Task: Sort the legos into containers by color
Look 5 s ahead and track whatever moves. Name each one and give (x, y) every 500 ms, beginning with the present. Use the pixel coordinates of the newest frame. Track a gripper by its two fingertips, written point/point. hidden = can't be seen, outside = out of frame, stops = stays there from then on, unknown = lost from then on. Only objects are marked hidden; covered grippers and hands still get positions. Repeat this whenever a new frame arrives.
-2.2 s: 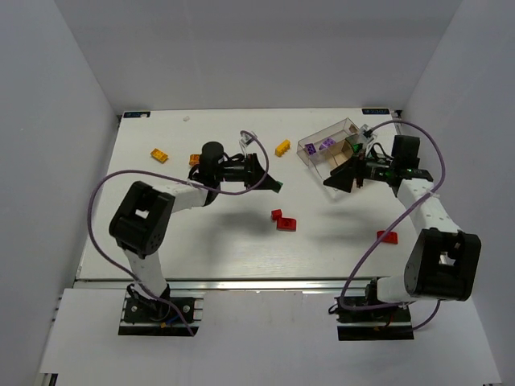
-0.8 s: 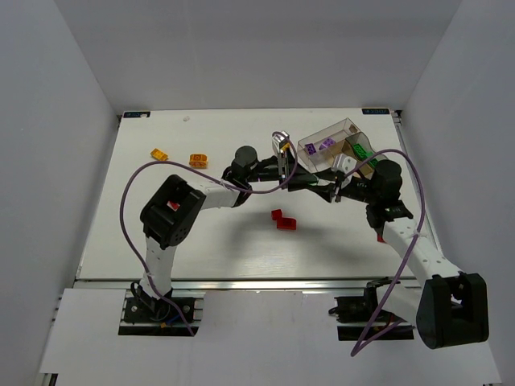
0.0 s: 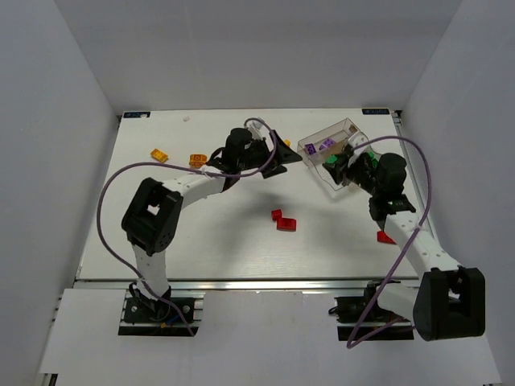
small green brick: (331, 160) hidden (369, 156) (369, 156) (369, 156) hidden (369, 156) stops
long red brick: hidden hidden hidden (174, 202) (174, 202) (174, 202) (221, 182) (315, 161) (348, 149) (349, 159) (350, 170)
robot's left gripper: (288, 169)/(301, 158) (222, 171)/(247, 164) (178, 188)/(203, 180) (173, 197)/(197, 187) (163, 207)/(183, 196) (172, 204)/(178, 200) (218, 189)/(226, 187) (310, 170)/(314, 170) (346, 156)/(350, 157) (350, 155)/(356, 155) (344, 156)/(355, 156)
robot's right gripper: (323, 162)/(331, 156) (356, 133)/(365, 134) (369, 151)/(378, 154) (362, 151)/(381, 157) (364, 140)/(383, 142) (361, 148)/(378, 148) (371, 150)/(371, 150) (380, 152)/(380, 152) (388, 153)/(388, 153) (390, 156)/(390, 156) (391, 156)/(391, 156)

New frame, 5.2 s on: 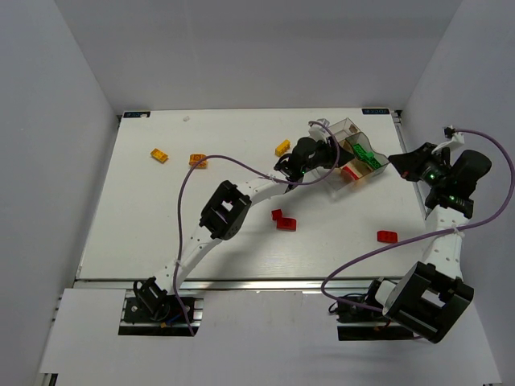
wide red brick: (286, 224) (286, 224) (286, 224) (289, 224) (291, 224) hidden (352, 166) stops
robot's left gripper: (347, 156)/(353, 156) (315, 140)/(315, 140) (204, 176)/(230, 176) (184, 176)/(212, 176) (210, 181)/(234, 189) (238, 203)/(258, 209) (260, 196)/(281, 197) (264, 208)/(289, 208) (266, 215)/(280, 214) (287, 205)/(297, 206) (341, 167)/(349, 169)
robot's right gripper: (390, 156)/(390, 156) (334, 185)/(338, 177) (292, 231)/(293, 208) (285, 229)/(285, 221) (307, 202)/(309, 194) (341, 161)/(350, 157) (346, 156)/(358, 150) (352, 149)/(357, 148) (361, 145)/(366, 144) (367, 150)/(391, 150) (380, 166)/(404, 170)

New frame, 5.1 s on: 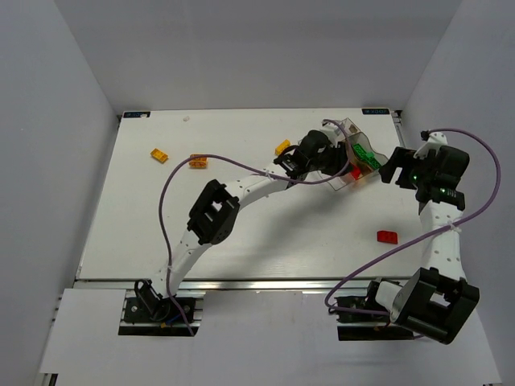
wide red brick: (387, 237) (387, 237) (387, 237) (387, 237) (387, 237) (385, 237) (380, 224) (363, 167) (350, 149) (342, 153) (340, 154)
robot's left gripper: (345, 166)/(353, 168) (352, 163)/(359, 164) (350, 156)/(364, 157) (314, 152)/(328, 155) (253, 170)/(273, 180) (227, 184)/(251, 191) (209, 188)/(237, 191) (184, 182)/(212, 181) (176, 181)/(204, 181) (179, 184)/(206, 183) (184, 175)/(203, 169)
robot's right gripper: (381, 169)/(404, 172) (382, 179)/(404, 182) (375, 197)/(398, 197) (380, 220)/(400, 212) (390, 238)/(398, 221) (389, 242)/(391, 225) (381, 228)/(383, 220) (361, 164)/(367, 161) (345, 155)/(353, 153) (342, 155)/(356, 152) (342, 151)/(356, 145)

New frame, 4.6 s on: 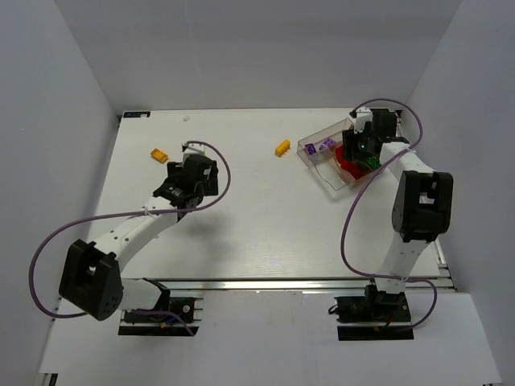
rounded yellow brick: hidden hidden hidden (194, 162) (195, 162) (195, 162) (219, 160) (263, 156) (307, 152) (329, 152) (334, 153)
robot's left gripper: (181, 184)/(207, 183) (185, 174)/(206, 164) (200, 162)/(210, 143) (199, 174)/(207, 154) (189, 173)/(195, 153) (189, 172)/(195, 152) (195, 166)/(200, 153) (230, 156)/(239, 146) (305, 146)/(312, 149) (325, 149)/(333, 156) (328, 145)/(337, 154)
robot's right gripper: (343, 155)/(355, 152) (339, 155)/(358, 145) (335, 164)/(352, 154) (340, 162)/(357, 153) (342, 162)/(360, 152) (344, 161)/(361, 152) (345, 161)/(363, 151) (347, 161)/(365, 152) (353, 160)/(371, 152) (364, 158)/(384, 151) (364, 159)/(384, 151)

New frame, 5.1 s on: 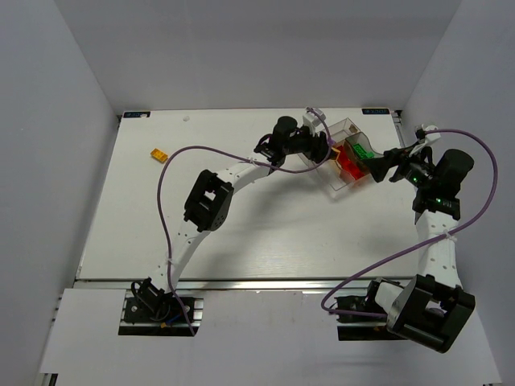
rounded yellow brick: (334, 154) (323, 166) stops
long yellow brick: hidden hidden (282, 148) (282, 148) hidden hidden hidden (274, 149) (298, 157) (325, 165) (335, 179)
robot's left gripper: (328, 146)/(337, 155) (327, 151)/(330, 153) (214, 137)/(230, 135) (151, 171)/(178, 163) (143, 169)/(171, 160) (143, 169)/(171, 160) (143, 169)/(171, 160) (148, 173)/(175, 164) (151, 180)/(171, 165) (151, 179)/(170, 164) (150, 169)/(167, 154)
robot's right gripper: (364, 159)/(384, 151) (364, 160)/(381, 153) (327, 165)/(337, 145) (286, 157)/(279, 135) (282, 156)/(273, 138) (284, 155)/(274, 141) (283, 153)/(279, 148) (275, 153)/(274, 146) (294, 126)/(300, 120) (323, 158)/(329, 154) (322, 175)/(337, 165)

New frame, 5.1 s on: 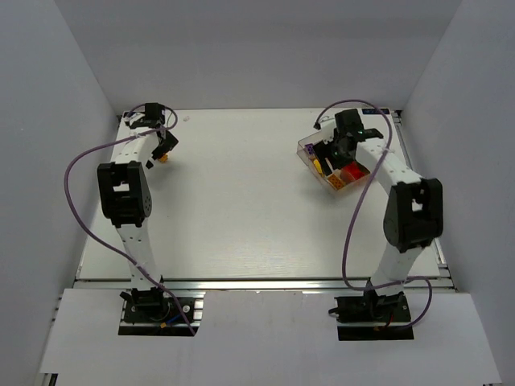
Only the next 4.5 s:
flat yellow brick: (159, 155) (159, 155) (162, 158) (233, 155) (304, 154) (328, 147) (328, 147) (327, 160) (330, 167) (330, 166)
robot's left gripper: (151, 166)/(168, 151) (155, 166)/(168, 155) (158, 163)/(164, 158) (215, 155)/(221, 153) (300, 165)/(302, 165) (328, 158)/(333, 155) (328, 156)/(334, 152) (323, 169)/(332, 164) (322, 172)/(332, 167) (261, 160)/(281, 168)
robot's right gripper: (323, 172)/(340, 162) (331, 160)/(354, 149) (335, 167)/(357, 158) (343, 168)/(353, 164) (370, 160)/(379, 159) (379, 159)/(389, 158) (383, 158)/(394, 158) (385, 158)/(395, 159) (380, 159)/(397, 160) (357, 169)/(379, 168)

